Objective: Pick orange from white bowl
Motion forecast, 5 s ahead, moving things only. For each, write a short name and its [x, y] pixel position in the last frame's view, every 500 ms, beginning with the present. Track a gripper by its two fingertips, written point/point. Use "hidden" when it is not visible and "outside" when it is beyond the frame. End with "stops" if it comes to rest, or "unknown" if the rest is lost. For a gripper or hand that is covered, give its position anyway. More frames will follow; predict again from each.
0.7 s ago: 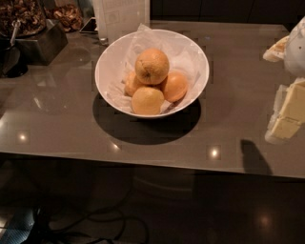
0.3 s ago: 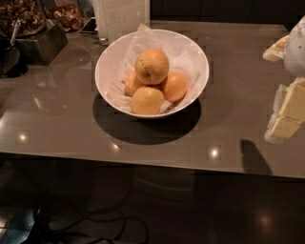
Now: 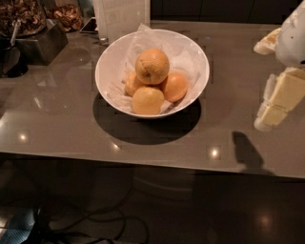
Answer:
robot gripper: [255, 49]/[260, 127] [223, 40]/[230, 105] [213, 36]/[219, 96] [206, 37]/[213, 95] [183, 45]/[193, 96] [166, 50]/[177, 95] [161, 47]/[172, 93] [152, 48]/[163, 90] [143, 49]/[154, 87] [145, 52]/[148, 83] [145, 54]/[147, 81]

